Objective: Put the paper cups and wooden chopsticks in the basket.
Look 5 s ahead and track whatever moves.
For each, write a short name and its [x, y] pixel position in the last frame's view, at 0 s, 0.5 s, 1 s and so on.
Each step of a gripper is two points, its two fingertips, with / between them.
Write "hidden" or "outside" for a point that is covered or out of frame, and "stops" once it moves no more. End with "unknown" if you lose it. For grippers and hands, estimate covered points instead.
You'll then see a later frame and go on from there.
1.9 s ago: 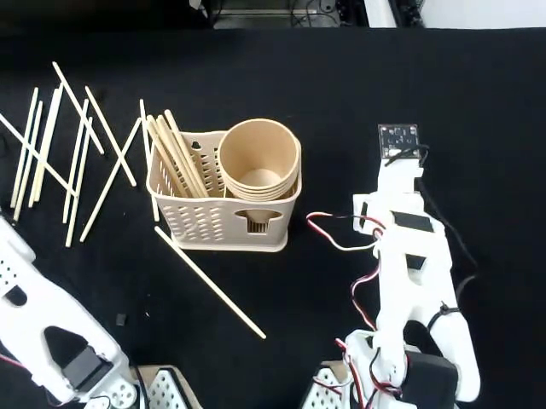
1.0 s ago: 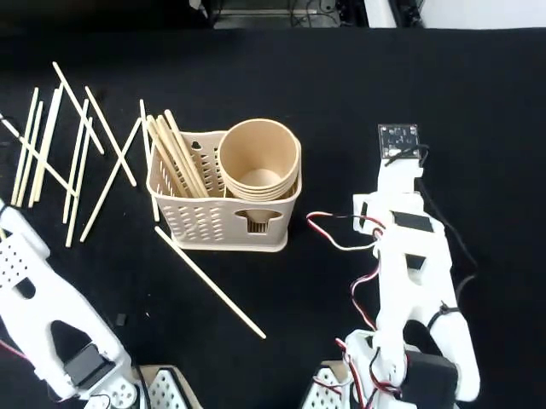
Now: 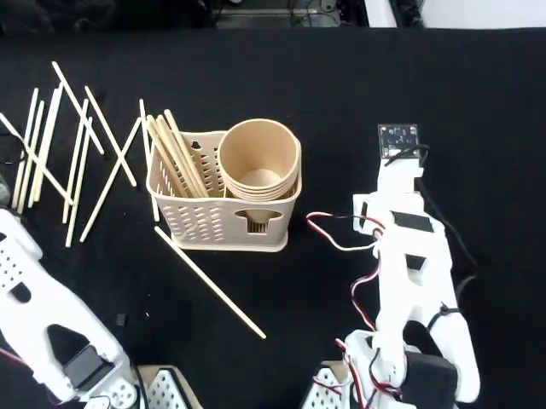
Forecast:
wooden chopstick: hidden hidden hidden [112, 68] [185, 132] [218, 173] stops
wooden chopstick: [34, 158] [40, 155] [46, 151] [52, 148] stops
left gripper: outside outside outside [108, 71]/[120, 67] [156, 127]/[200, 126] [60, 150]/[117, 133] outside outside outside outside outside

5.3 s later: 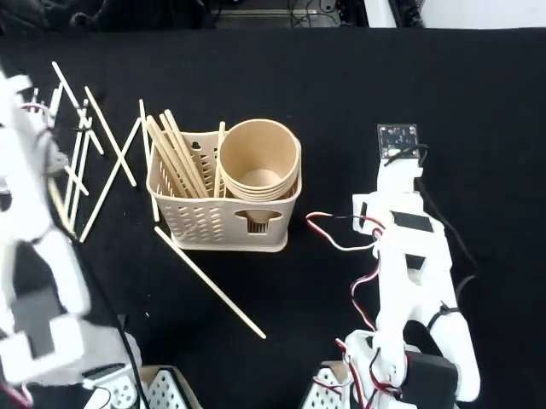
wooden chopstick: [45, 167] [67, 93] [163, 102] [216, 169] stops
wooden chopstick: [52, 148] [52, 148] [52, 148] [52, 148] [52, 148] [52, 148] [50, 149] [44, 150] [42, 140] [66, 94] [126, 93]
left gripper: [38, 160]/[47, 158] [67, 110]/[78, 108] [146, 112]/[165, 111] [127, 144]/[170, 141] [73, 153]/[114, 146] [19, 162]/[57, 150] [22, 162]/[52, 150] [30, 159]/[48, 151] [40, 146]/[48, 142] [65, 104]/[76, 100] [128, 105]/[142, 101]
right gripper: [386, 186]/[396, 186] [386, 186]/[396, 186] [386, 186]/[396, 186] [383, 190]/[393, 190] [370, 193]/[380, 193] [357, 195]/[366, 195] [352, 196]/[361, 196] stops

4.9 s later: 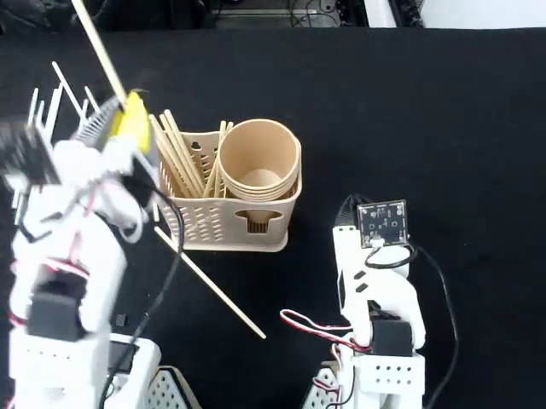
wooden chopstick: [117, 88] [165, 115] [171, 166] [168, 181] [168, 181] [168, 181] [168, 181] [168, 181] [168, 181] [168, 181] [172, 176]
wooden chopstick: [78, 108] [78, 108] [78, 108] [78, 108] [78, 108] [78, 108] [74, 113] [76, 91] [103, 79] [141, 105] [173, 166]
wooden chopstick: [111, 136] [111, 136] [111, 136] [111, 136] [111, 136] [111, 136] [88, 144] [84, 117] [89, 113] [89, 166] [104, 181]
wooden chopstick: [75, 161] [75, 161] [75, 161] [75, 161] [75, 161] [75, 161] [64, 169] stops
left gripper: [119, 95]/[132, 92] [168, 141]/[181, 139] [109, 151]/[148, 141] [41, 158]/[85, 149] [60, 152]/[99, 138] [73, 149]/[104, 136] [80, 140]/[88, 135] [79, 106]/[90, 100] [102, 82]/[118, 77] [138, 112]/[159, 109] [125, 130]/[163, 117]

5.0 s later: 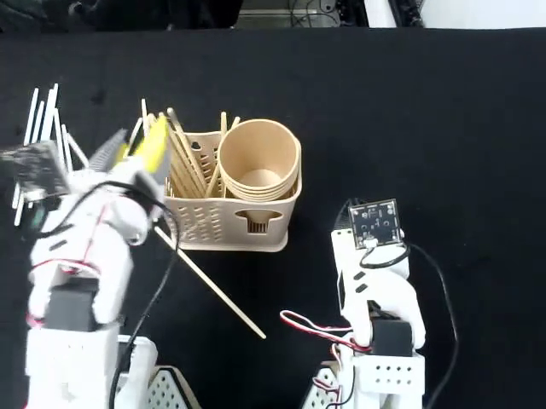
wooden chopstick: [104, 181] [110, 182] [110, 176] [106, 176] [102, 182] [99, 166] [90, 116] [133, 133] [164, 164] [171, 176] [171, 175]
left gripper: [125, 130]/[163, 117] [61, 150]/[98, 131] [74, 163]/[101, 149] [84, 164]/[99, 155] [85, 165]/[94, 161] [83, 149]/[93, 145] [82, 110]/[95, 101] [126, 126]/[142, 121] [104, 146]/[137, 134] [77, 144]/[117, 130] [92, 146]/[125, 136]

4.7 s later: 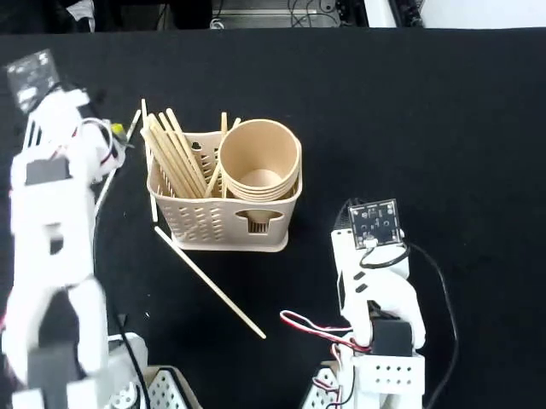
wooden chopstick: [113, 170] [113, 170] [113, 170] [113, 173] [112, 176] [113, 172] [96, 160] [72, 149] [58, 101] [126, 110] [175, 142]
left gripper: [78, 141]/[118, 128] [101, 149]/[130, 141] [108, 152]/[131, 148] [116, 152]/[127, 151] [102, 141]/[124, 138] [111, 151]/[126, 151] [93, 143]/[103, 142] [59, 127]/[68, 123] [50, 92]/[63, 86] [120, 107]/[133, 103] [135, 132]/[174, 126]

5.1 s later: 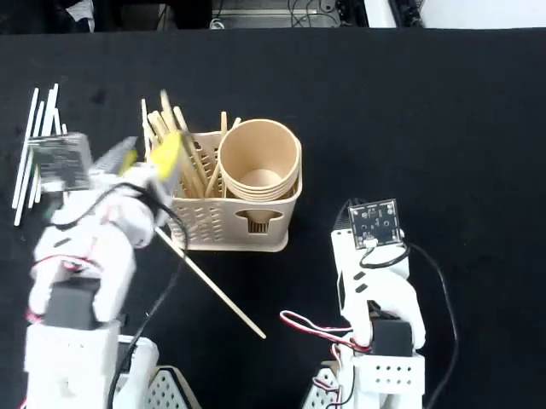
wooden chopstick: [183, 149] [173, 199] stops
wooden chopstick: [149, 160] [149, 160] [149, 160] [129, 162] [95, 160] [82, 152] [75, 122] [144, 146] [172, 172] stops
left gripper: [135, 137]/[180, 130] [64, 115]/[108, 107] [107, 166]/[133, 162] [122, 158]/[132, 155] [87, 153]/[96, 149] [72, 139]/[82, 134] [73, 124]/[86, 116] [119, 134]/[141, 124] [81, 148]/[116, 130] [41, 161]/[76, 146] [19, 169]/[50, 158]

